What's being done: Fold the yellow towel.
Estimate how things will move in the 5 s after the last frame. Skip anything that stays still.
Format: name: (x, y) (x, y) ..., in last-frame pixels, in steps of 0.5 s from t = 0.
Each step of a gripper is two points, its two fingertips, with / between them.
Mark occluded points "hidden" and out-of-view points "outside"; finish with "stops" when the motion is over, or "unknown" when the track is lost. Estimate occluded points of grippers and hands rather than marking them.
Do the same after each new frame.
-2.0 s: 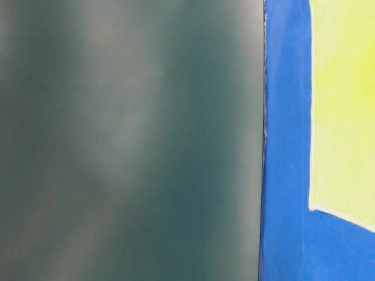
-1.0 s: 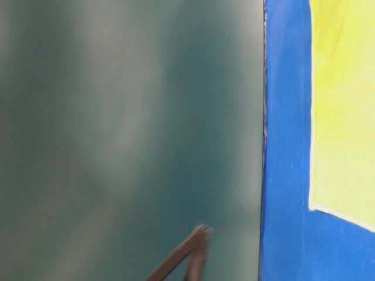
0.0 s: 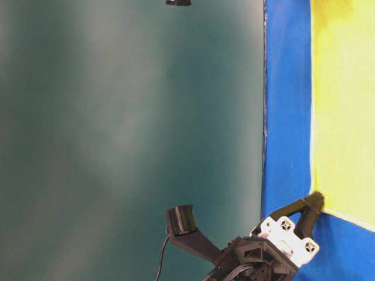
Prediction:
yellow towel: (344, 108) (334, 109) (327, 109) (342, 111) (369, 123) (369, 123) (369, 122) (370, 122) (370, 122) (370, 119) (354, 118)
left gripper: (322, 196)/(318, 193) (299, 197)/(296, 195) (287, 202)/(284, 199) (323, 221)/(320, 217) (374, 259)/(374, 253) (374, 264)/(374, 258) (374, 274)/(374, 267) (352, 238)/(339, 229) (359, 212)/(343, 205) (374, 210)/(368, 204) (345, 206)/(341, 200)

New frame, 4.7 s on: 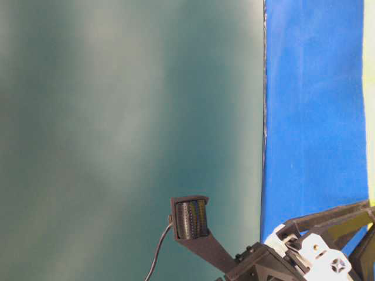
yellow towel: (370, 117) (343, 118) (316, 119) (289, 120) (273, 89) (263, 49) (260, 13) (270, 5) (311, 15) (334, 65) (337, 81)
left gripper: (374, 207)/(371, 201) (323, 205)/(320, 199) (272, 203)/(268, 197) (220, 201)/(216, 196) (211, 132)/(205, 127) (205, 54)/(198, 52) (205, 0)/(198, 0) outside (360, 0)/(349, 0) (372, 40)/(370, 36) (374, 71)/(374, 50)
right gripper: outside outside outside outside outside (188, 23)/(184, 26) (183, 47)/(179, 49) outside (231, 73)/(228, 76) (245, 104)/(242, 107) (247, 116)/(243, 120)

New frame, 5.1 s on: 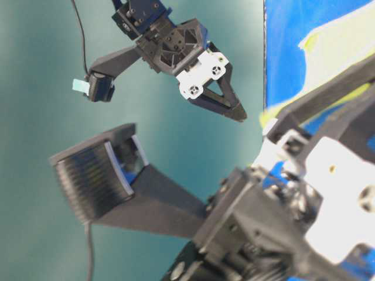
yellow towel: (337, 82) (340, 95) (340, 95) (340, 95) (340, 95) (340, 95) (340, 95) (340, 95) (334, 95) (325, 94) (323, 92)
left gripper: (374, 76)/(374, 52) (372, 182)/(342, 169) (213, 266)/(214, 228) (189, 256)/(186, 237) (183, 231)/(176, 228) (253, 160)/(247, 156) (307, 144)/(301, 141) (317, 138)/(313, 136) (306, 137)/(302, 135) (288, 135)/(284, 133) (287, 135)/(283, 132)
right gripper: (246, 118)/(242, 121) (219, 102)/(216, 106) (149, 9)/(145, 13) outside outside (249, 34)/(245, 38) (303, 54)/(300, 60) (319, 57)/(316, 62) (299, 54)/(295, 59) (275, 52)/(272, 56) (277, 40)/(274, 45)

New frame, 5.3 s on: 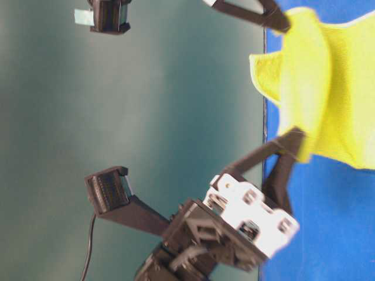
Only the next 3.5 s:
yellow towel: (326, 89) (337, 89) (348, 88) (359, 88) stops
left gripper: (304, 134)/(299, 129) (327, 144)/(324, 138) (351, 155)/(349, 147) (374, 165)/(374, 157) (278, 180)/(263, 162) outside outside outside
right gripper: (289, 26)/(285, 31) (318, 20)/(314, 25) (346, 14)/(343, 19) (374, 7)/(372, 14) outside outside outside outside

